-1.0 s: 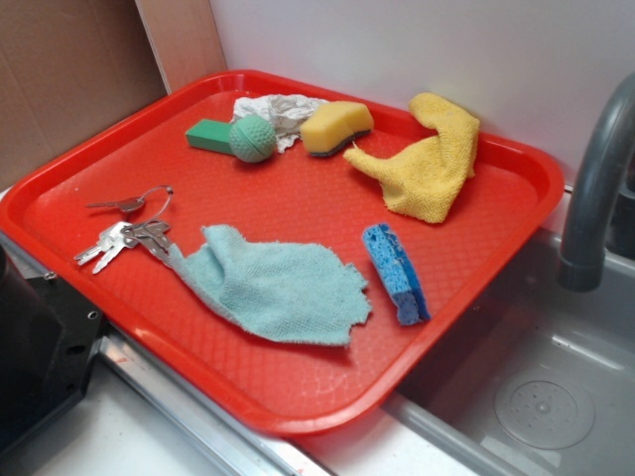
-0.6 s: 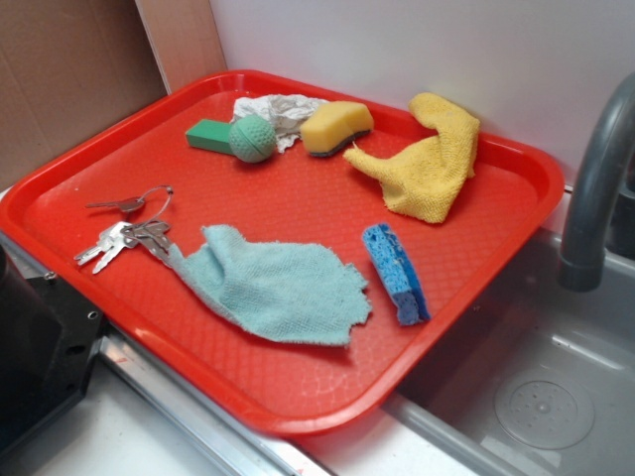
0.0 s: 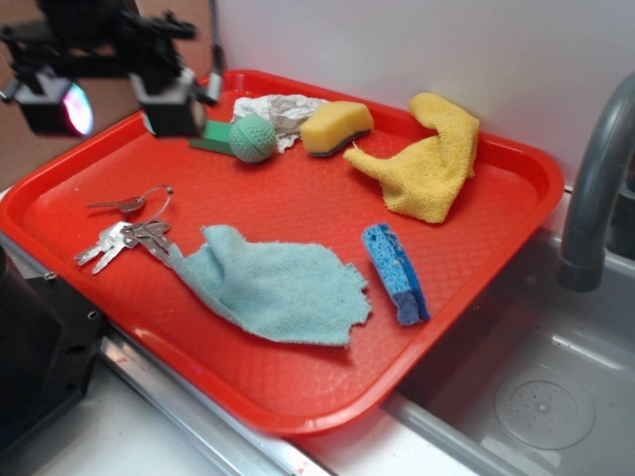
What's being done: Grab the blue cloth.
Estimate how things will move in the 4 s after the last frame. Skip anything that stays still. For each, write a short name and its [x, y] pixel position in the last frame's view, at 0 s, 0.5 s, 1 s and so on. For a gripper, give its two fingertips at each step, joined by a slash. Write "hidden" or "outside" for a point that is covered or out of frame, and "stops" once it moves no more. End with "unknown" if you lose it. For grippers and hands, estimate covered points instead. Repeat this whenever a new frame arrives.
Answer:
light blue cloth: [270, 288] [270, 288] [270, 288] [268, 291] [256, 300] [122, 146] [94, 53] [87, 47] [87, 53]
robot's right gripper: [84, 134]/[174, 136] [174, 207]/[258, 188] [198, 256]/[276, 242] [221, 260]/[263, 252] [226, 245]/[248, 243] [171, 84]/[187, 88] outside outside outside

